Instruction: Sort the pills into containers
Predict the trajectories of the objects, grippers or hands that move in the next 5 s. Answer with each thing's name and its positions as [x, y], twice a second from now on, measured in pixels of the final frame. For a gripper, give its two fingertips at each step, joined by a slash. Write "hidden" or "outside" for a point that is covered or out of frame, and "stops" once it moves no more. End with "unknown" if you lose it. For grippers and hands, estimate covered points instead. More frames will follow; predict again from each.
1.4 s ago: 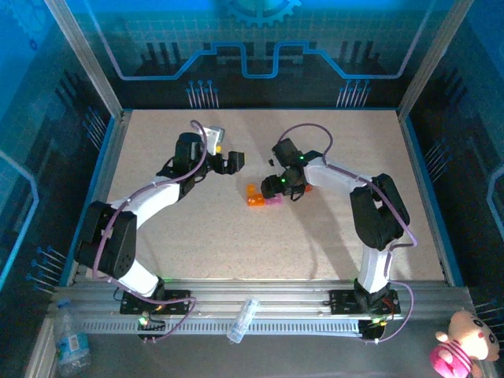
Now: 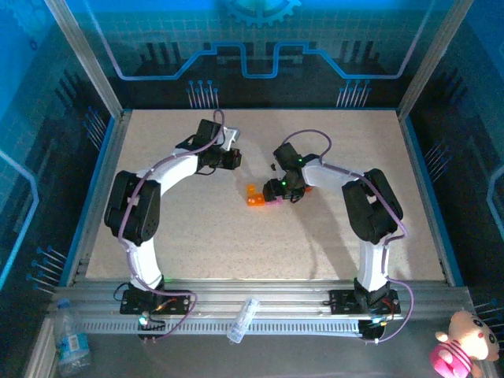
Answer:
robot's left gripper: [241, 159]/[241, 159] [250, 177]/[250, 177] [252, 181]/[252, 181] [253, 186]/[253, 186] [254, 192]/[254, 192] [253, 198]/[253, 198] [252, 198]/[252, 198] [252, 199]/[252, 199] [252, 199]/[252, 199] [250, 193]/[256, 195] [222, 132]/[249, 140]
robot's right gripper: [270, 195]/[287, 194] [270, 196]/[286, 195] [269, 196]/[285, 196] [269, 196]/[285, 196] [268, 196]/[284, 196] [268, 196]/[284, 196] [268, 195]/[284, 196] [268, 195]/[284, 196] [268, 195]/[283, 196] [268, 192]/[284, 193] [297, 135]/[323, 140]

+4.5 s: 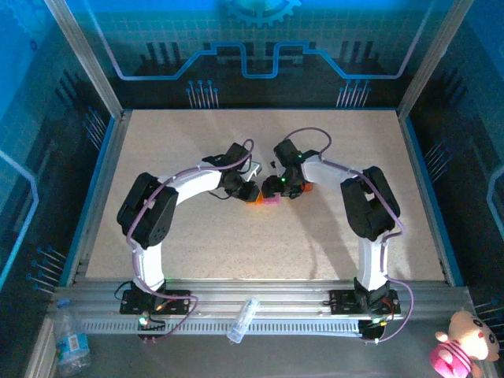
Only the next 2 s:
robot's left gripper: [251, 193]/[256, 195] [223, 133]/[250, 141] [162, 156]/[192, 158] [162, 179]/[190, 180] [163, 172]/[190, 172]
robot's right gripper: [268, 193]/[284, 193] [295, 136]/[321, 141] [350, 157]/[376, 169] [350, 179]/[377, 187] [331, 177]/[358, 177]

